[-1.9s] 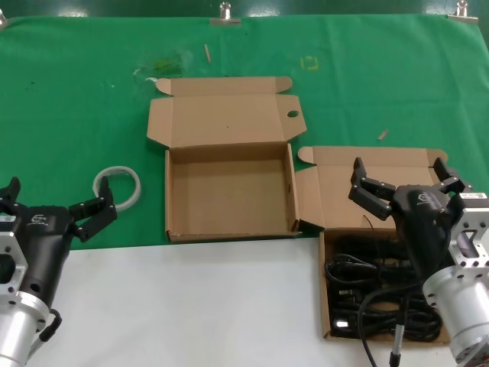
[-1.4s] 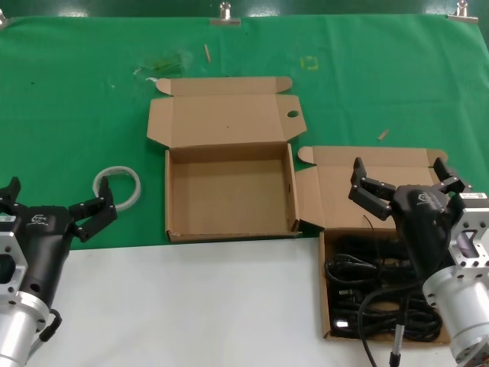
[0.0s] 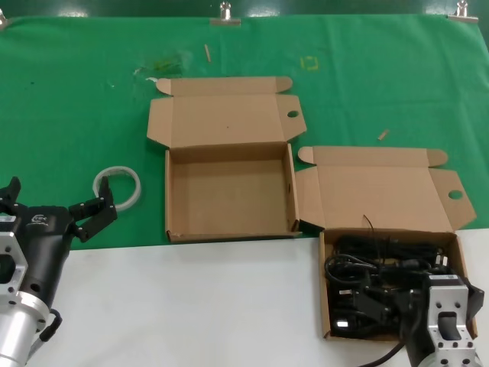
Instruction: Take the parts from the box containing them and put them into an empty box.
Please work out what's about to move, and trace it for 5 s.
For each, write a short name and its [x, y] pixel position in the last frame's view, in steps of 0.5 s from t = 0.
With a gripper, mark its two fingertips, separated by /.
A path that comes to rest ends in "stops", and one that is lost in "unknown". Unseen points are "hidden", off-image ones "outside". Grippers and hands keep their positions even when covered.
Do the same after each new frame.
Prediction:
bundled black power cable: [386, 271] [386, 271] [386, 271] [384, 269] [384, 268] [382, 267] [380, 262] [381, 245] [390, 223] [379, 211] [340, 184]
robot's right gripper: [370, 277]/[452, 276] [386, 305]/[463, 288] [388, 275]/[461, 250] [372, 280]/[441, 254] [368, 281]/[436, 257] [370, 278]/[429, 257] [377, 273]/[416, 259] [394, 260]/[421, 252] [418, 258]/[425, 256] [398, 222]/[405, 220] [341, 167]/[348, 164]

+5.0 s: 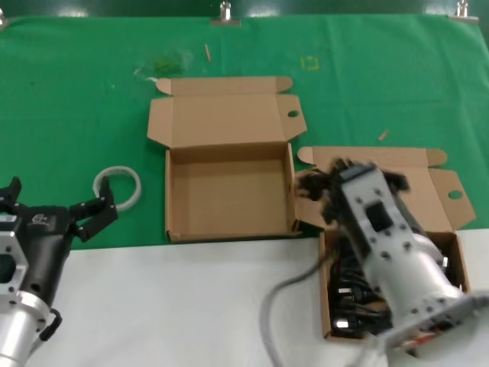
bundled black power cable: [340, 184] [305, 186] [290, 188] stops
robot's right gripper: [341, 167]/[348, 164] [294, 107]/[299, 104] [276, 127]/[280, 125] [277, 139]/[282, 136] [272, 142]/[287, 134] [265, 149]/[301, 130] [293, 163]/[361, 134] [311, 173]/[396, 142] [336, 147]/[427, 128] [357, 130]/[450, 121] [369, 127]/[460, 123]

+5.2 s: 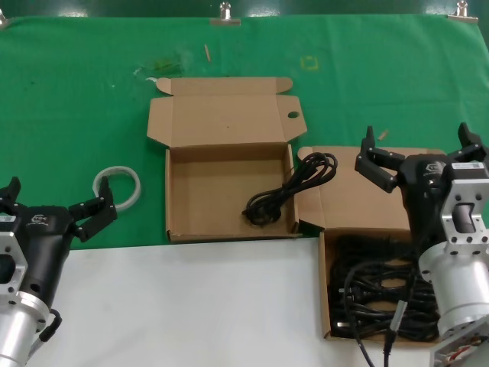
robot's right gripper: [371, 130]/[460, 127] [372, 147]/[455, 146] [371, 159]/[450, 159] stops

